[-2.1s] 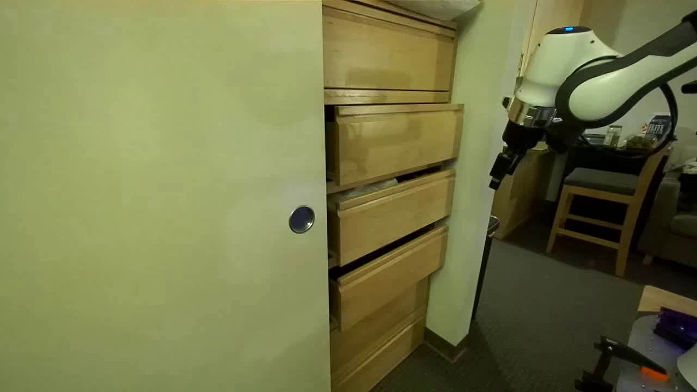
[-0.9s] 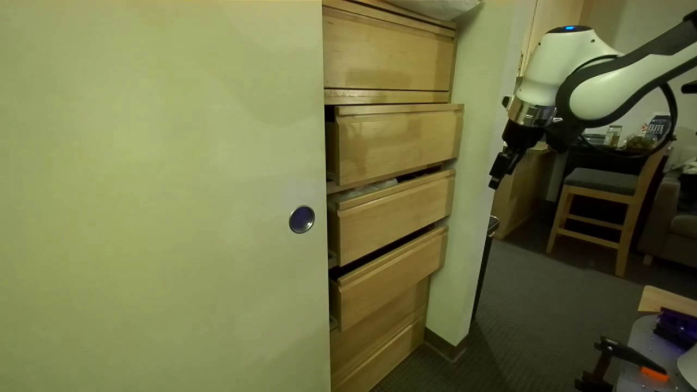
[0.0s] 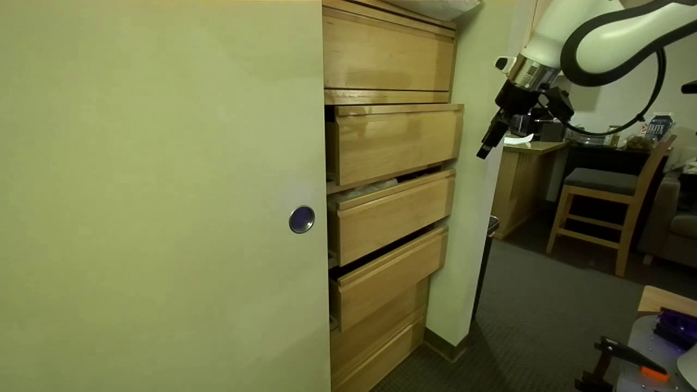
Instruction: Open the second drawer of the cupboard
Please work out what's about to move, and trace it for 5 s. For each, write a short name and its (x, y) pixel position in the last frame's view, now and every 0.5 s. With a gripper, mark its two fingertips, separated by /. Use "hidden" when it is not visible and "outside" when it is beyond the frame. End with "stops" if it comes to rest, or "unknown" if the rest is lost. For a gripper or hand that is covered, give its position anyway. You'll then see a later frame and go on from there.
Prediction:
gripper: (485, 144)/(480, 157) (471, 129)/(467, 142) (451, 124)/(448, 136) (431, 112)/(430, 126) (421, 96)/(419, 110) (412, 87)/(412, 102) (405, 81)/(408, 97) (401, 82)/(408, 99) (399, 100)/(407, 115) (400, 99)/(408, 114) (399, 107)/(407, 121)

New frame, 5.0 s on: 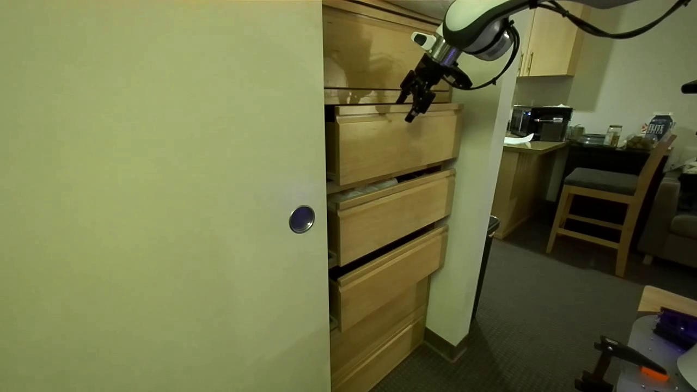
light wooden drawer: (381, 138) (383, 139) (386, 139) (396, 141) (409, 145) (421, 147) (427, 149) stops
gripper: (399, 107)/(407, 121) (398, 111)/(407, 125) (399, 122)/(411, 136) (412, 125)/(429, 139) (434, 128)/(455, 142) (452, 130)/(476, 145) (461, 130)/(486, 147) (457, 123)/(481, 139) (460, 99)/(479, 113) (477, 89)/(494, 99) (504, 105)/(519, 109)

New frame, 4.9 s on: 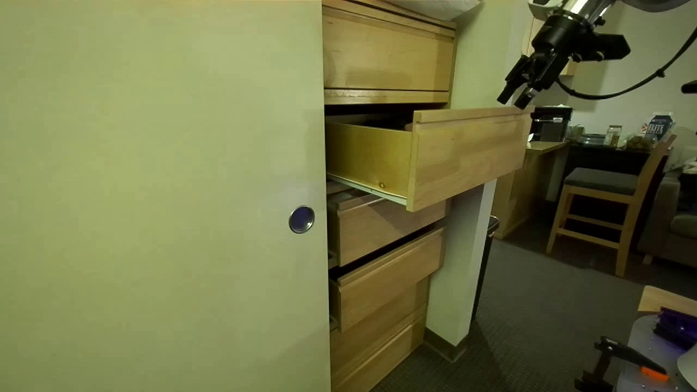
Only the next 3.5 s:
gripper: (501, 103)/(517, 108) (524, 116)/(531, 120) (540, 132)/(535, 135) (533, 142)/(522, 146) (525, 144)/(514, 148) stops

